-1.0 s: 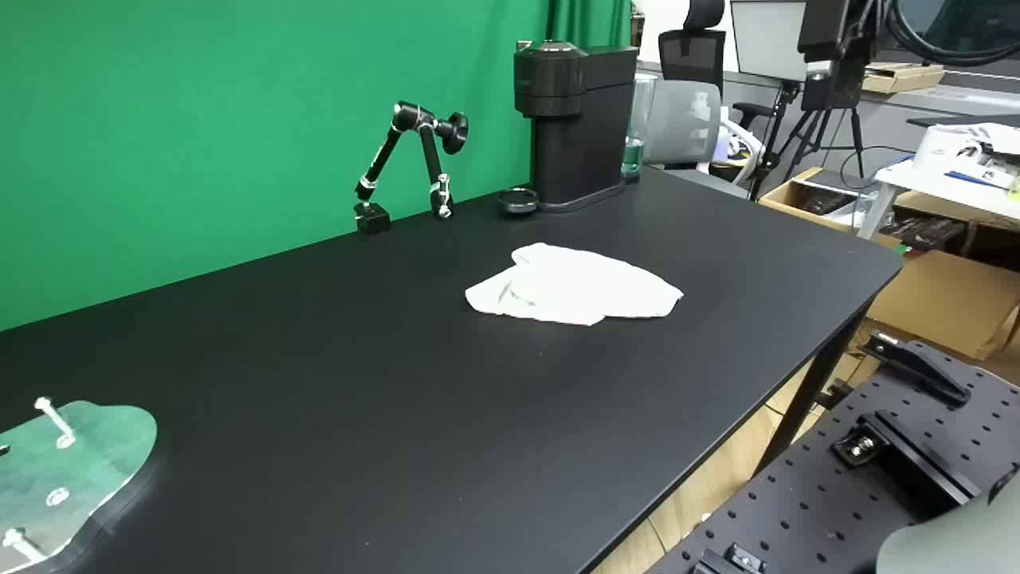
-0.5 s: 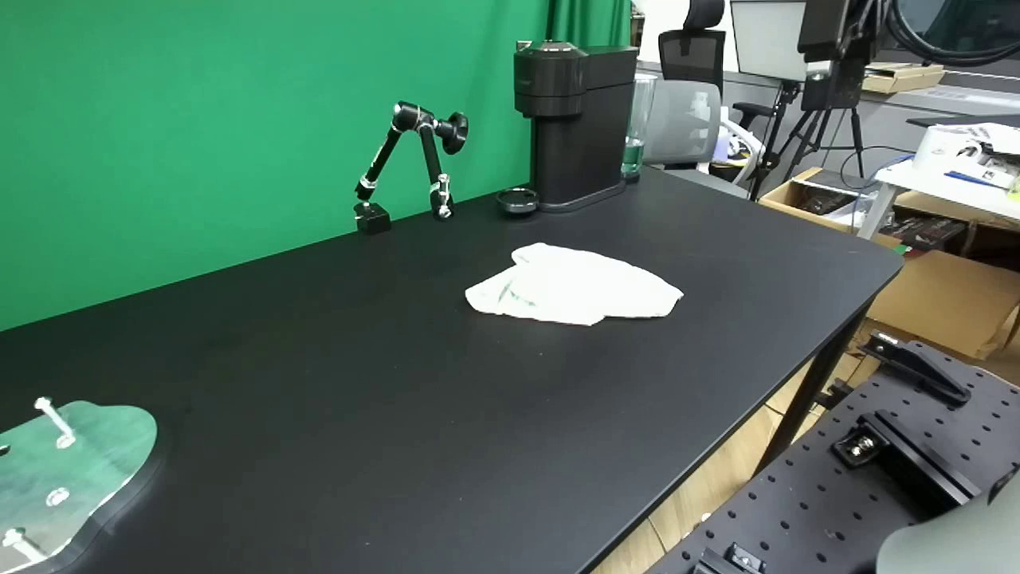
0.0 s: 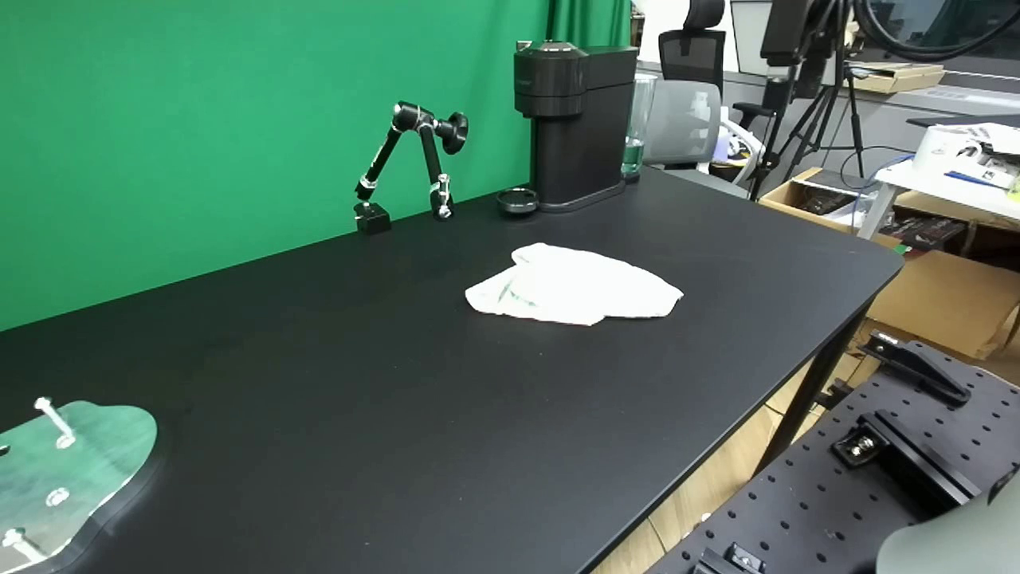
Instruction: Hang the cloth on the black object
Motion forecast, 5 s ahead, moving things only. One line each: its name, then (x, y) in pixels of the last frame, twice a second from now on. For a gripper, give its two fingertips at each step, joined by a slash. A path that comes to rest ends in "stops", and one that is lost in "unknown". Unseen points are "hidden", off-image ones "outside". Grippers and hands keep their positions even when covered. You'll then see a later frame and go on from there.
white cloth: (574, 285) (574, 285) (574, 285) (574, 285) (574, 285) (574, 285) (571, 287) (549, 277) (489, 222) (439, 160) (435, 182)
gripper: (798, 93)/(771, 106) (688, 117)/(665, 146) (627, 187)/(614, 220) (586, 213)/(583, 250) (563, 225)/(562, 262) (548, 245)/(546, 273) (537, 265)/(534, 273) (523, 235)/(522, 235) (475, 136)/(475, 137) (413, 78)/(413, 79) (411, 110)/(411, 111)

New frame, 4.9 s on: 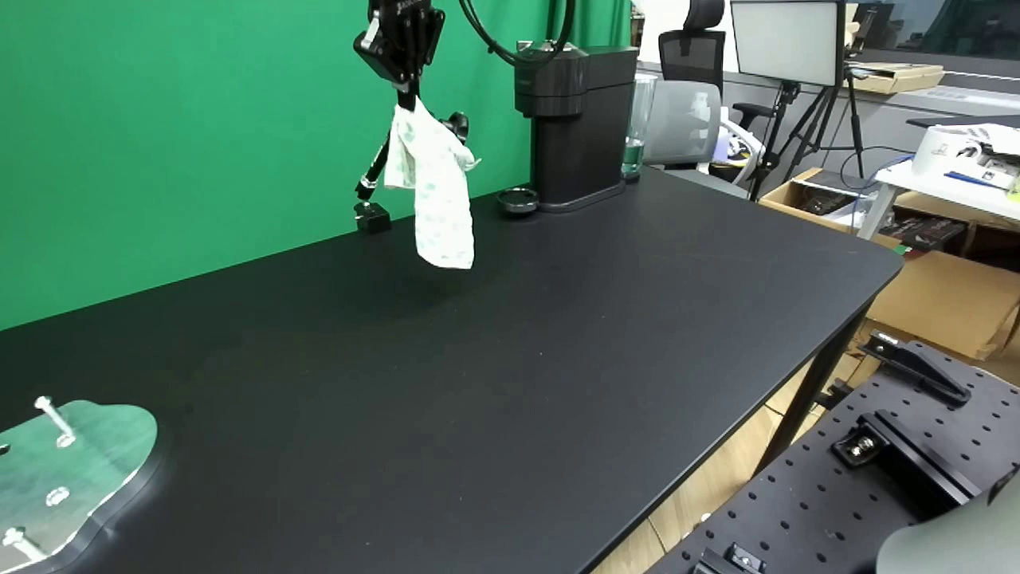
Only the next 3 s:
white cloth: (433, 177) (442, 209) (444, 203) (438, 198) (440, 203) (442, 208) (443, 212)
gripper: (409, 104)/(408, 105) (426, 141)/(426, 142) (394, 136)/(393, 136) (380, 151)/(378, 152) (410, 158)/(388, 179) (422, 147)/(381, 180) (422, 144)/(380, 177)

